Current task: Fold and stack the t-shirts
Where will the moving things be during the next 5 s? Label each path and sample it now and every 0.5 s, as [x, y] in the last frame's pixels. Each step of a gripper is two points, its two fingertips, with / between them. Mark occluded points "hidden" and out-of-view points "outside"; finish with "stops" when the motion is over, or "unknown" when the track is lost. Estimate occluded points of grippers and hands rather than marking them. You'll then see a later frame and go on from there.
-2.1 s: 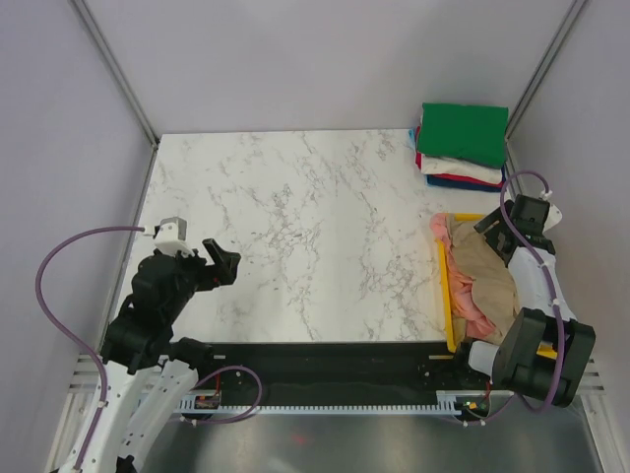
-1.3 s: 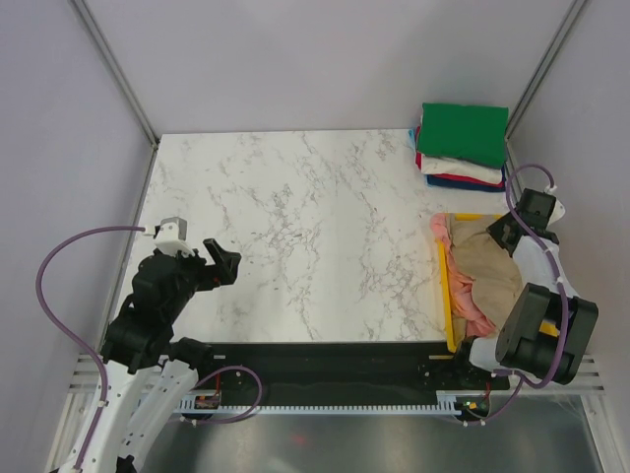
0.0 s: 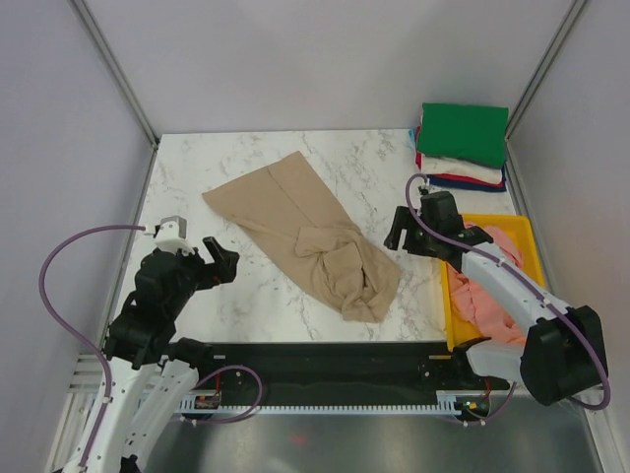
tan t-shirt: [307, 233] [307, 233] [307, 233] [307, 232] [307, 232] [318, 240] stops
robot's left gripper: [204, 258]/[236, 253] [203, 258]/[234, 252] [202, 258]/[233, 252] [201, 258]/[232, 251] [210, 233]/[241, 222] [202, 215]/[224, 196] [265, 153]/[284, 145] [275, 178]/[291, 172] [284, 180]/[297, 175] [287, 181]/[297, 177] [290, 176]/[290, 176]
robot's right gripper: [385, 243]/[411, 248] [319, 243]/[339, 240] [292, 256]/[310, 250] [313, 247]/[313, 247] [369, 214]/[369, 214] [415, 253]/[415, 253] [413, 256]/[413, 256] [409, 258]/[409, 258] [408, 262]/[408, 262] stops

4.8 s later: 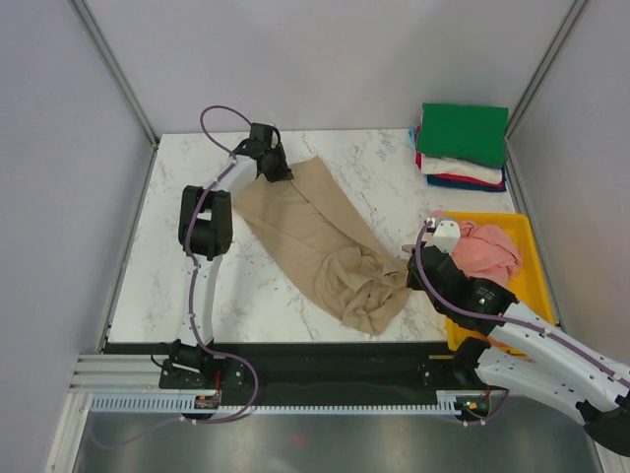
tan t-shirt: [319, 240] [321, 246] [300, 231] [318, 258] [336, 230] [321, 255] [317, 259] [317, 258] [312, 235] [307, 226] [307, 226]
robot's left gripper: [293, 177]/[293, 177] [259, 145]/[259, 145] [155, 141]/[155, 141] [100, 184]/[100, 184] [110, 107]/[110, 107] [187, 199]/[208, 191] [184, 181]/[209, 171] [217, 220]/[237, 211] [218, 200]/[235, 190] [198, 187]/[217, 174] [178, 225]/[195, 204]
robot's right gripper: [409, 265]/[409, 265] [414, 241]/[414, 241] [458, 197]/[458, 197] [550, 182]/[550, 182] [525, 57]/[525, 57] [338, 140]/[368, 132] [354, 156]/[384, 155] [353, 201]/[380, 203] [342, 170]/[367, 174] [339, 163]/[363, 167] [360, 147]/[381, 157]

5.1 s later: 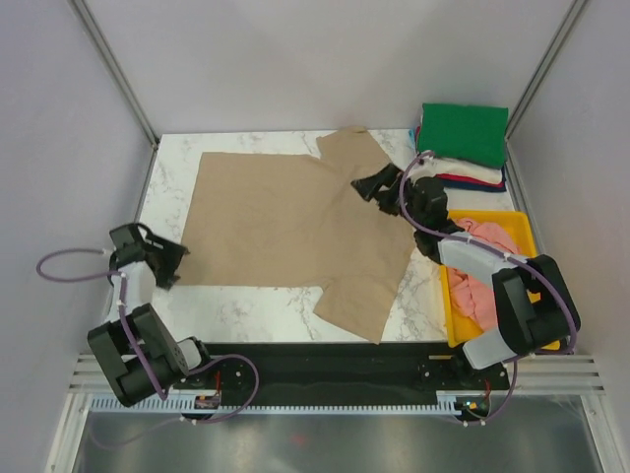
tan t-shirt: [307, 227] [307, 227] [307, 227] [307, 227] [307, 227] [306, 225] [304, 218] [303, 209] [306, 196] stops
robot's left gripper: [179, 273]/[189, 251] [180, 289]/[186, 269] [181, 272]/[183, 264] [187, 268]/[187, 268] [190, 269]/[190, 269] [191, 268]/[191, 268] [190, 256]/[190, 256] [196, 239]/[196, 239] [194, 225]/[194, 225] [194, 221]/[194, 221] [176, 219]/[196, 197]
robot's right gripper: [352, 182]/[371, 192] [345, 218]/[367, 222] [353, 240]/[377, 243] [363, 298]/[389, 298] [373, 328]/[390, 329] [369, 332]/[369, 332] [392, 273]/[392, 273] [396, 222]/[396, 222] [396, 188]/[396, 188] [390, 168]/[390, 168] [377, 162]/[398, 164]

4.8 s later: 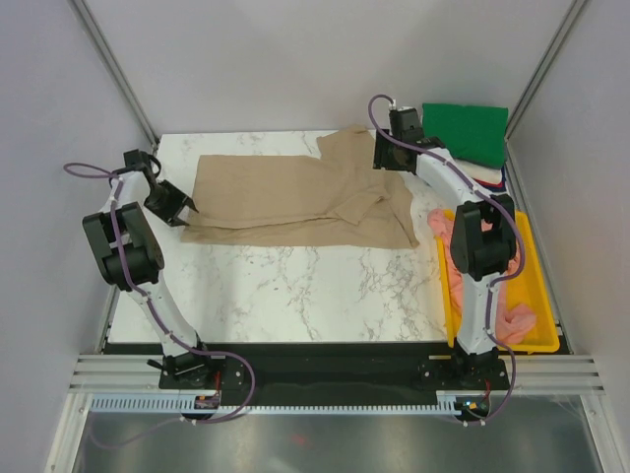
robot's left gripper: [188, 223]/[197, 211] [186, 202]/[213, 184] [195, 224]/[219, 210] [202, 229]/[222, 216] [199, 200]/[213, 185] [184, 192]/[201, 173] [190, 203]/[208, 184] [192, 201]/[210, 183] [193, 203]/[211, 185] [197, 234]/[210, 213] [195, 243]/[208, 223]
robot's right gripper: [377, 164]/[396, 166] [362, 193]/[381, 196] [346, 208]/[364, 212] [351, 218]/[369, 222] [359, 224]/[377, 228] [353, 220]/[369, 224] [353, 213]/[361, 215] [349, 202]/[349, 202] [327, 169]/[342, 172] [374, 209]/[393, 213] [390, 241]/[408, 247]

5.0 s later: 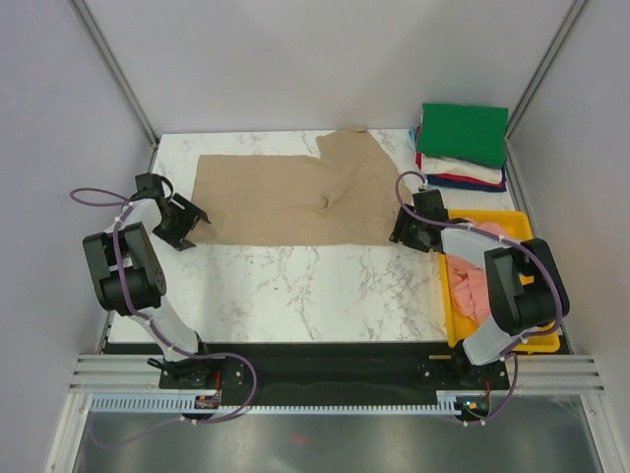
tan t-shirt: [306, 194] [305, 196] [310, 216] [313, 236] [313, 236] [313, 236] [313, 236] [313, 236] [313, 237] [310, 239] [309, 241]
robot's left gripper: [195, 244]/[208, 223] [199, 233]/[199, 233] [179, 247]/[179, 247] [179, 276]/[194, 247] [189, 255]/[217, 237] [190, 257]/[218, 239] [190, 257]/[218, 240] [190, 257]/[218, 240] [179, 227]/[200, 207] [179, 207]/[194, 191] [191, 205]/[206, 193]
robot's right gripper: [390, 239]/[408, 245] [397, 236]/[397, 236] [408, 250]/[408, 250] [405, 258]/[430, 270] [363, 160]/[389, 163] [351, 157]/[376, 158] [350, 151]/[365, 152] [354, 154]/[354, 154] [355, 144]/[355, 144] [354, 178]/[354, 178] [358, 184]/[358, 184]

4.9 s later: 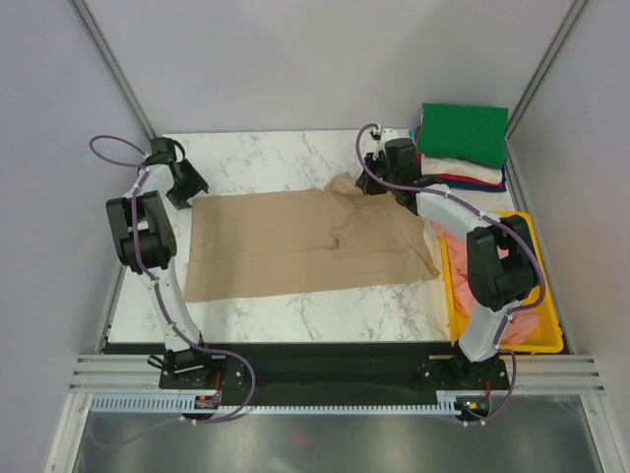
tan t-shirt: [309, 240] [308, 241] [307, 241] [306, 243] [310, 253] [313, 255] [314, 256] [313, 256] [311, 255] [287, 239] [305, 240]
robot's left gripper: [191, 205]/[206, 193] [198, 202]/[200, 200] [199, 201]/[199, 201] [192, 199]/[192, 199] [182, 219]/[182, 219] [180, 224]/[180, 224] [185, 241]/[185, 241] [162, 238]/[179, 220] [222, 243]/[241, 234] [244, 264]/[262, 256] [312, 295]/[330, 288]
robot's right gripper: [357, 183]/[357, 183] [360, 188]/[360, 188] [361, 189]/[361, 189] [369, 188]/[369, 188] [394, 211]/[394, 211] [405, 217]/[405, 217] [411, 241]/[411, 241] [402, 250]/[417, 256] [371, 247]/[386, 252] [343, 194]/[357, 199] [318, 165]/[333, 171]

